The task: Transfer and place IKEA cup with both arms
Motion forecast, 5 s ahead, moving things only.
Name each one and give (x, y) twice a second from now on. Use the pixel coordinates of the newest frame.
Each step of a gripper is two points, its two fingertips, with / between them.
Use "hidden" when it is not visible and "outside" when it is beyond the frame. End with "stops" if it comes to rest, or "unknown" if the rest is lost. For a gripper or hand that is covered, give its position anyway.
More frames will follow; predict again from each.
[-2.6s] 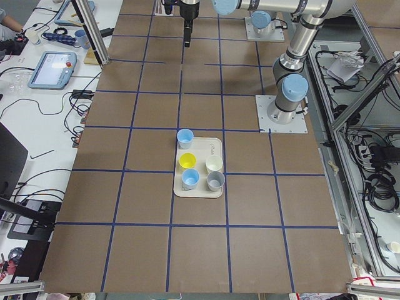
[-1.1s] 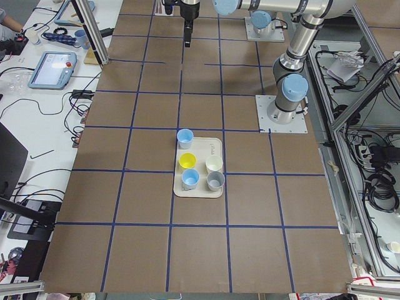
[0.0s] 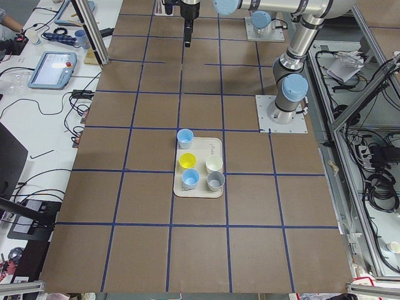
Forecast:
robot's left gripper: (187, 47)/(188, 34) (187, 47)/(188, 34) (187, 47)/(188, 34) (188, 46)/(189, 32) (196, 42)/(194, 25) (203, 20)/outside outside outside outside outside outside

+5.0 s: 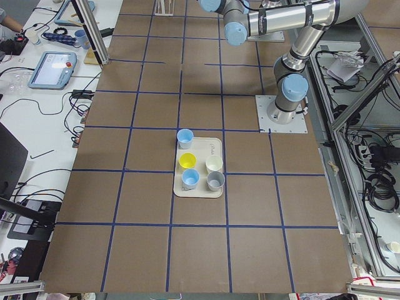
robot's left gripper: outside outside outside outside outside outside outside outside outside (183, 5)/(183, 4) (183, 49)/(183, 48)

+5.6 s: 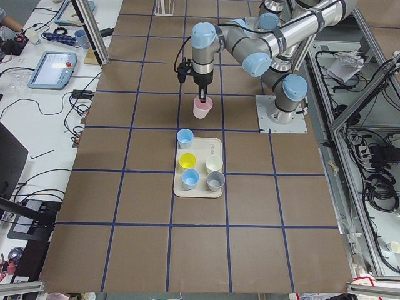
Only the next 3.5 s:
pink plastic cup: (202, 107) (210, 129) (208, 139) (207, 144) stops
robot's left gripper: (203, 102)/(203, 101) (212, 128)/(212, 128) (210, 138)/(210, 137) (208, 141)/(208, 137) (210, 130)/(212, 115) (200, 83)/(201, 70) (194, 50)/(193, 38) (186, 47)/(187, 34)

